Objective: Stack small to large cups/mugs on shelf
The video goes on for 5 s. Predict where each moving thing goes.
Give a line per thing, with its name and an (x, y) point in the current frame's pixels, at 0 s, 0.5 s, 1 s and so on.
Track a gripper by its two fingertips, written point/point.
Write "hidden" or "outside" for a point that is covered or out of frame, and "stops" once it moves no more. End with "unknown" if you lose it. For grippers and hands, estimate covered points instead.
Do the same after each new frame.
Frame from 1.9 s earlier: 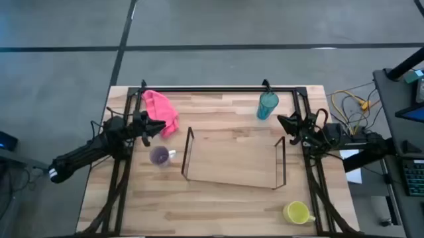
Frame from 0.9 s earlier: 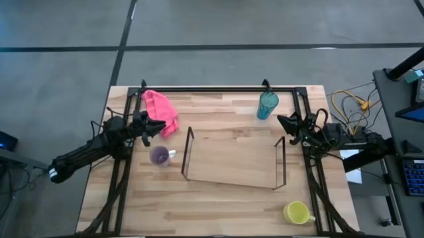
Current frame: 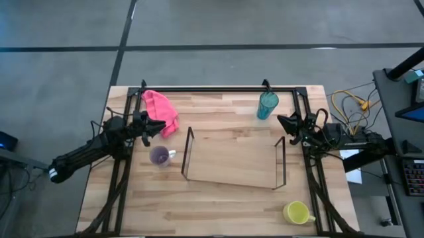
robot's left gripper: (165, 123)/(165, 125) (165, 122)/(165, 125) (163, 119)/(163, 121) (150, 114)/(149, 117) (146, 108)/(146, 112) (150, 100)/(151, 104) (151, 99)/(151, 103) (145, 99)/(145, 103) (139, 100)/(139, 104) stops
robot's right gripper: (278, 116)/(278, 116) (278, 116)/(278, 116) (278, 116)/(278, 116) (293, 113)/(292, 113) (291, 112)/(290, 112) (283, 110)/(283, 109) (273, 112)/(273, 111) (263, 119)/(264, 118) (258, 117)/(259, 117) (260, 113)/(260, 112) (261, 111)/(262, 111)

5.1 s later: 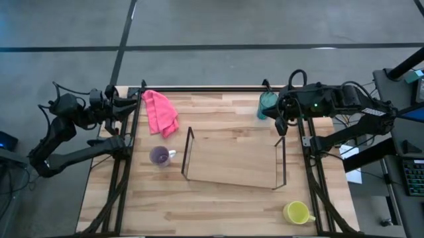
robot's right gripper: (262, 112)/(262, 111) (261, 115)/(264, 109) (264, 113)/(270, 104) (260, 114)/(266, 106) (260, 109)/(267, 103) (261, 107)/(267, 100) (262, 109)/(268, 103) (261, 112)/(268, 106) stops

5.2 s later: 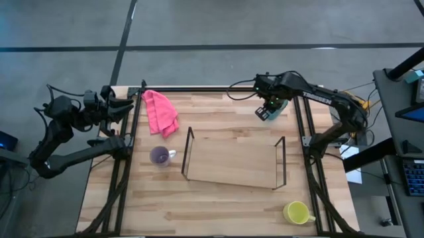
teal translucent cup: (277, 106) (274, 109) (266, 125) (266, 143) (265, 152) (263, 158) (260, 159) (261, 158) (263, 157) (263, 157) hidden
robot's right gripper: (269, 109)/(269, 109) (270, 110)/(270, 110) (266, 128)/(266, 128) (267, 144)/(267, 144) (266, 154)/(266, 153) (263, 160)/(264, 160) (257, 161)/(257, 161) (258, 162)/(258, 161) (257, 164)/(259, 162) (257, 165)/(259, 162) (256, 162)/(257, 159)

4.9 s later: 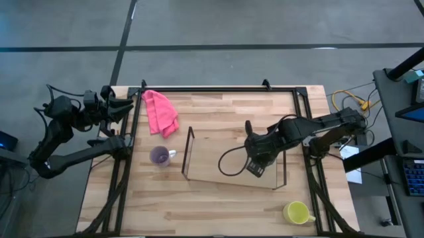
robot's left gripper: (136, 102)/(136, 106) (136, 102)/(136, 106) (136, 102)/(136, 106) (136, 102)/(136, 106) (136, 102)/(136, 106) (148, 115)/(147, 118) (149, 128)/(150, 130) (154, 129)/(156, 131) (159, 136)/(160, 139) (163, 141)/(164, 144) (165, 145)/(165, 148)
robot's right gripper: (254, 163)/(256, 161) (272, 174)/(273, 171) (293, 197)/(296, 194) (299, 211)/(302, 209) (274, 211)/(275, 209) (259, 175)/(260, 172) (262, 156)/(264, 153) (259, 142)/(261, 140) stops

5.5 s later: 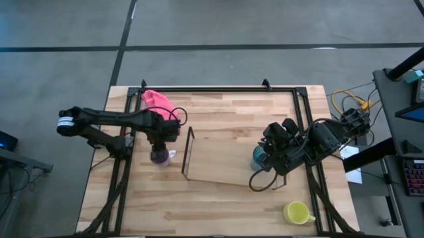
purple and white mug: (161, 157) (162, 157) (164, 157) (165, 157) (163, 154) (161, 152) (163, 139) (181, 128) (203, 142) (218, 152) (224, 156)
robot's left gripper: (168, 145)/(168, 148) (169, 146)/(169, 147) (170, 147)/(170, 147) (171, 147)/(171, 149) (170, 149)/(171, 149) (165, 144)/(165, 144) (164, 130)/(164, 130) (181, 117)/(181, 117) (212, 134)/(212, 134) (227, 145)/(227, 145) (230, 150)/(230, 150)

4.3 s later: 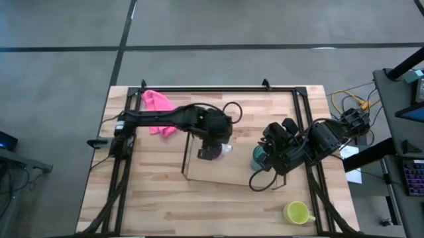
purple and white mug: (216, 150) (221, 154) (227, 159) (228, 161) (227, 162) (229, 161) (231, 161) (234, 161) stops
robot's left gripper: (220, 140)/(220, 140) (229, 149)/(229, 149) (236, 150)/(236, 150) (234, 151)/(234, 152) (236, 152)/(236, 153) (238, 152)/(238, 153) stops

